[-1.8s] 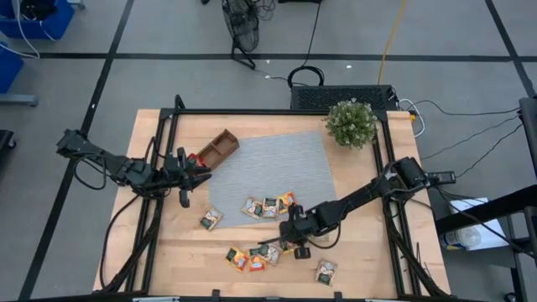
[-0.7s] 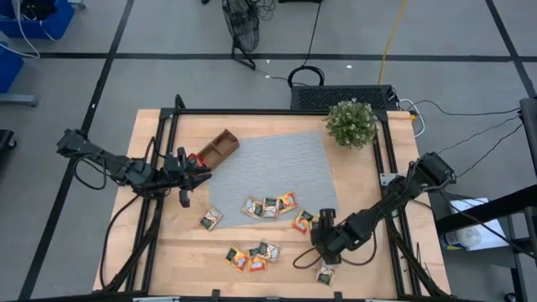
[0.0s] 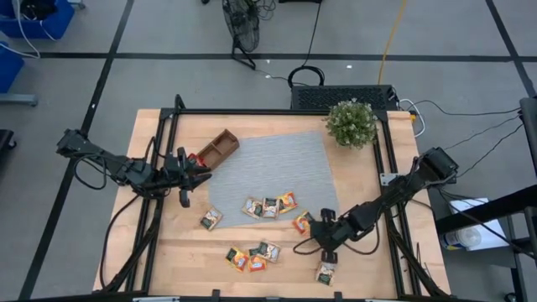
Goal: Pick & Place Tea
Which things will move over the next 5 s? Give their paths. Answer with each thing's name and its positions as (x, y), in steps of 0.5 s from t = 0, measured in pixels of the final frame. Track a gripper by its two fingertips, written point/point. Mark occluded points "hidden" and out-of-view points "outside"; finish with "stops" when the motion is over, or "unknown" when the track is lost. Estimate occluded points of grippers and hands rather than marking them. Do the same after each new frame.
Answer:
beige tea packet: hidden (273, 200) (264, 181) (251, 156) (250, 156) (251, 157) (250, 156) (250, 155) (247, 152) (240, 147) (224, 147)
robot's left gripper: (213, 169)/(213, 175) (213, 169)/(213, 175) (213, 165)/(213, 170) (223, 156)/(226, 160) (242, 154)/(247, 164) (242, 146)/(249, 159) (245, 149)/(250, 158) (248, 153)/(248, 154) (249, 146)/(250, 146) (249, 143)/(249, 143) (221, 143)/(221, 143)
robot's right gripper: (318, 242)/(318, 241) (285, 227)/(285, 227) (260, 170)/(260, 170) (248, 156)/(248, 156) (247, 158)/(247, 158) (247, 158)/(247, 158) (246, 159)/(246, 159) (246, 159)/(246, 159) (246, 159)/(246, 159) (244, 170)/(246, 160) (252, 164)/(256, 153)

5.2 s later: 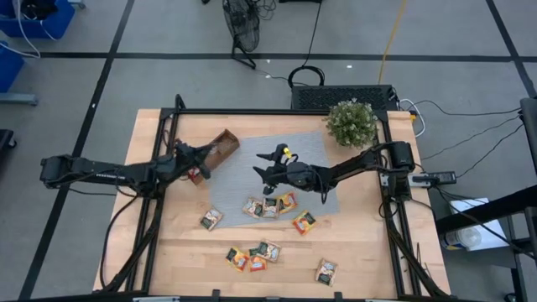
robot's left gripper: (212, 146)/(212, 146) (208, 145)/(209, 146) (206, 141)/(211, 145) (213, 132)/(218, 137) (214, 143)/(218, 148) (216, 158)/(216, 158) (213, 160)/(214, 160) (215, 152)/(215, 153) (213, 153)/(213, 154) (215, 153)/(215, 154) (210, 149)/(210, 149)
robot's right gripper: (252, 165)/(256, 155) (252, 165)/(255, 154) (252, 165)/(255, 154) (237, 161)/(237, 149) (236, 155)/(236, 144) (240, 158)/(239, 147) (240, 158)/(240, 147) stops

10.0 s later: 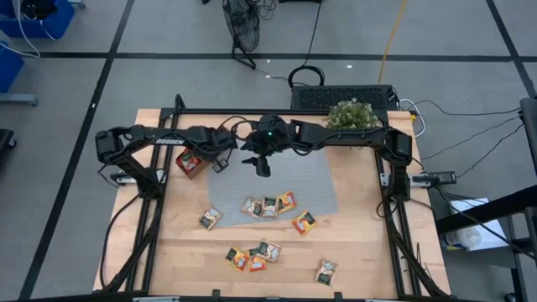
robot's left gripper: (209, 152)/(209, 152) (208, 157)/(208, 157) (206, 150)/(206, 150) (204, 146)/(204, 146) (201, 145)/(202, 146) (205, 155)/(208, 159) (199, 150)/(200, 150) (195, 142)/(196, 143) (205, 137)/(207, 138) (224, 151)/(226, 154) (222, 151)/(225, 156)
robot's right gripper: (241, 162)/(240, 151) (241, 162)/(240, 151) (241, 162)/(240, 151) (241, 162)/(240, 151) (241, 162)/(240, 151) (241, 162)/(240, 151) (241, 162)/(240, 151) (241, 162)/(240, 151) (247, 168)/(246, 157) (273, 216)/(268, 206) (271, 223)/(269, 212)

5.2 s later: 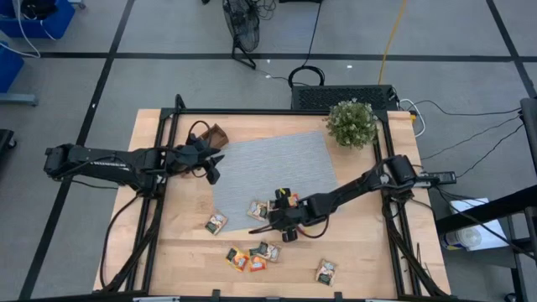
beige tea packet: (274, 210) (275, 208) (268, 192) (261, 178) (254, 164) (253, 165) (251, 166) (233, 159) (204, 146) (198, 148) (197, 148)
robot's left gripper: (222, 150)/(226, 155) (223, 149)/(227, 155) (225, 153)/(228, 158) (246, 162)/(248, 168) (248, 158)/(252, 166) (248, 154)/(251, 159) (249, 158)/(251, 163) (247, 154)/(247, 154) (212, 140)/(212, 140) (199, 142)/(199, 142) (199, 143)/(199, 143)
robot's right gripper: (274, 221)/(272, 210) (278, 215)/(278, 210) (274, 203)/(274, 203) (258, 176)/(258, 175) (253, 171)/(253, 171) (253, 174)/(253, 174) (253, 172)/(253, 172) (250, 184)/(250, 180) (257, 180)/(258, 170) stops

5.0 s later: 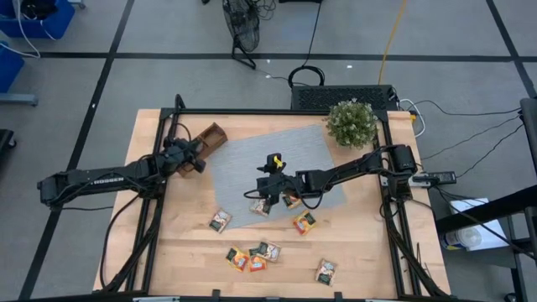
beige tea packet: (220, 221) (220, 221) (220, 221) (220, 221) (220, 221) (220, 221) (220, 221) (220, 221) (220, 221) (224, 223) (229, 226)
robot's left gripper: (199, 143)/(199, 143) (196, 141)/(201, 145) (198, 136)/(205, 141) (205, 148)/(205, 148) (200, 150)/(200, 150) (202, 152)/(203, 152) (197, 154)/(197, 154) (192, 151)/(192, 151) (185, 151)/(185, 151) (195, 156)/(195, 156) (200, 155)/(201, 156)
robot's right gripper: (256, 178)/(256, 168) (256, 178)/(257, 168) (261, 176)/(262, 166) (277, 168)/(278, 157) (288, 165)/(291, 154) stops

